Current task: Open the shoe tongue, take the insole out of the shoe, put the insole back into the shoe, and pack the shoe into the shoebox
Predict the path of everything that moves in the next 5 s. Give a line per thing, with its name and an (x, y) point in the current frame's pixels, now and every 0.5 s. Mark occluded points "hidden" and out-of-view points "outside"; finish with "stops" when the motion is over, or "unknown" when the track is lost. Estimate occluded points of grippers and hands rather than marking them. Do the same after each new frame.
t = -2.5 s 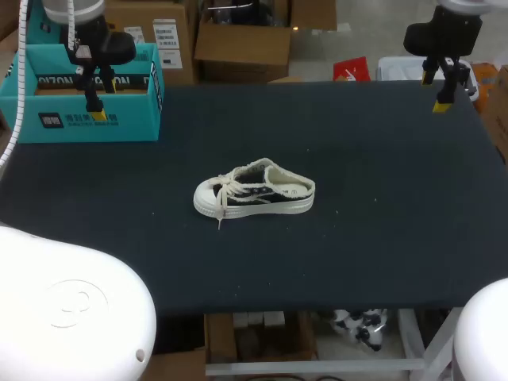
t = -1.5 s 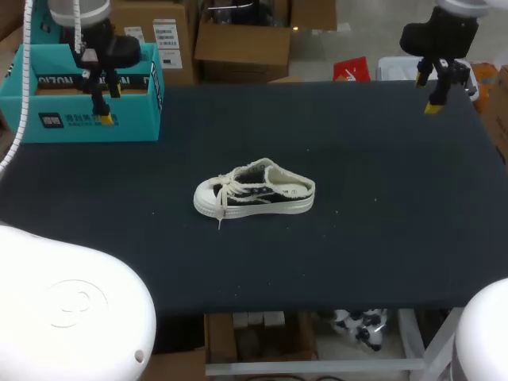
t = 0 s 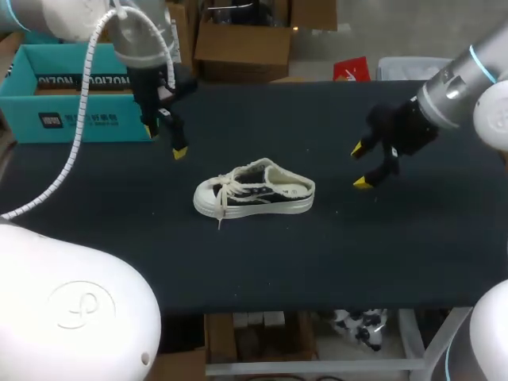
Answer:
robot's left gripper: (166, 139) (204, 155) (218, 162) (221, 163) (226, 164) (231, 164) (251, 163) (257, 168) (256, 168) (259, 167) (240, 166)
robot's right gripper: (360, 166) (333, 182) (317, 192) (305, 193) (299, 195) stops

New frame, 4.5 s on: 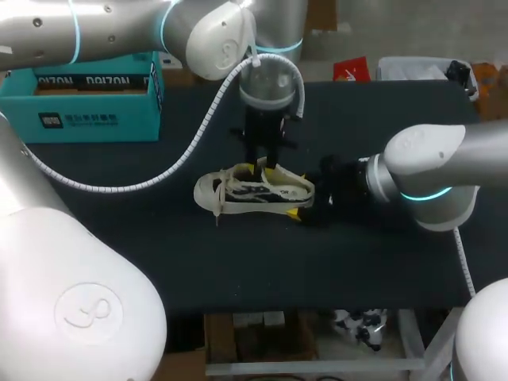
robot's left gripper: (259, 167) (240, 166) (211, 162) (210, 161) (228, 136) (246, 140) (254, 152) (258, 175) (256, 185) (257, 194) (256, 198)

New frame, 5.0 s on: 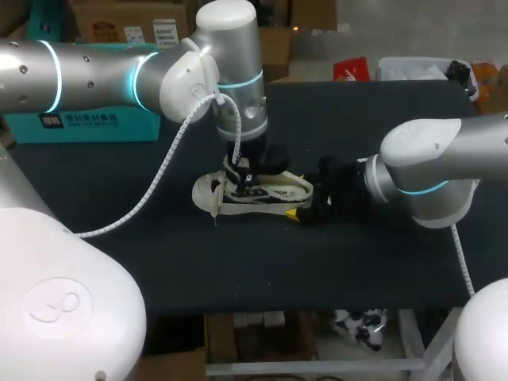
blue and white insole: (254, 192) (255, 192) (255, 192) (255, 191) (257, 189) (259, 187) (260, 186) (264, 179) stops
robot's left gripper: (256, 198) (256, 198) (257, 195) (257, 191) (263, 184) (269, 184) (271, 177) (270, 165) (268, 163) (272, 170) (280, 170)

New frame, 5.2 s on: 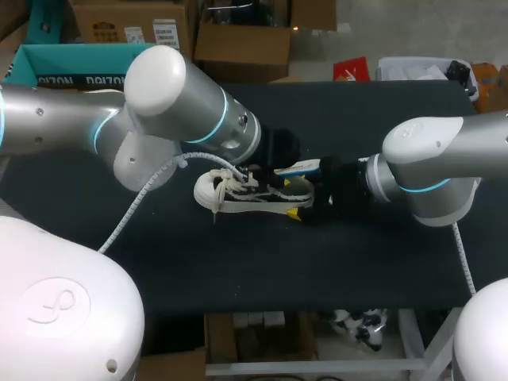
blue and white insole: (266, 176) (267, 175) (273, 171) (291, 163) (301, 148) (273, 129) (242, 111) (196, 110) (158, 128) (139, 143) (132, 147)
robot's left gripper: (285, 168) (290, 165) (295, 163) (313, 152) (323, 138) (290, 109) (245, 96) (191, 96) (149, 116) (132, 132) (127, 135)
robot's right gripper: (297, 197) (297, 197) (297, 197) (302, 194) (321, 186) (332, 151) (322, 129) (299, 125) (277, 138) (267, 152) (266, 157)

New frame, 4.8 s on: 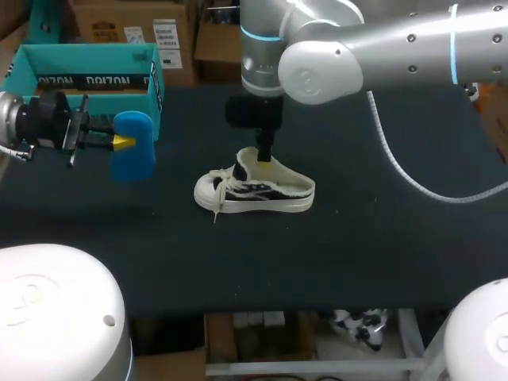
black and white canvas shoe: (255, 185) (255, 185) (253, 182) (251, 185) (251, 191) (261, 190) (265, 192) stops
blue and white insole: (133, 146) (132, 148) (141, 140) (166, 120) (186, 104) (193, 100) (198, 98) (201, 100) (199, 113) (202, 132) (213, 138)
robot's left gripper: (128, 134) (127, 135) (133, 127) (159, 104) (182, 90) (187, 84) (191, 83) (193, 83) (185, 101) (191, 115) (208, 123)
robot's right gripper: (267, 154) (269, 160) (265, 158) (262, 166) (265, 175) (276, 175) (285, 172) (291, 172) (307, 166) (321, 172) (318, 179)

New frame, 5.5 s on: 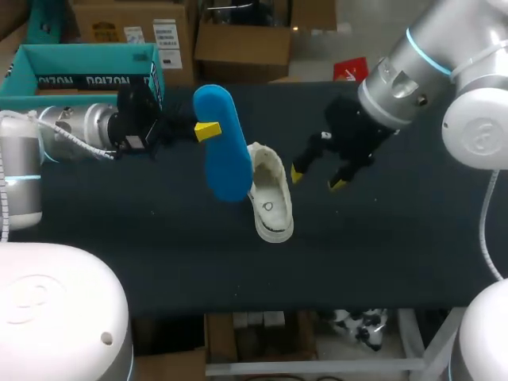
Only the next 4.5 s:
blue and white insole: (225, 144) (230, 146) (233, 147) (233, 147) (233, 147) (233, 147) (233, 146) (242, 149) (258, 154) (273, 159)
robot's left gripper: (213, 123) (220, 124) (220, 124) (220, 124) (220, 124) (220, 124) (220, 124) (227, 129) (245, 142) (265, 146)
robot's right gripper: (318, 179) (317, 180) (327, 182) (328, 180) (331, 180) (318, 179) (318, 181) (313, 185) (305, 188) (297, 191)

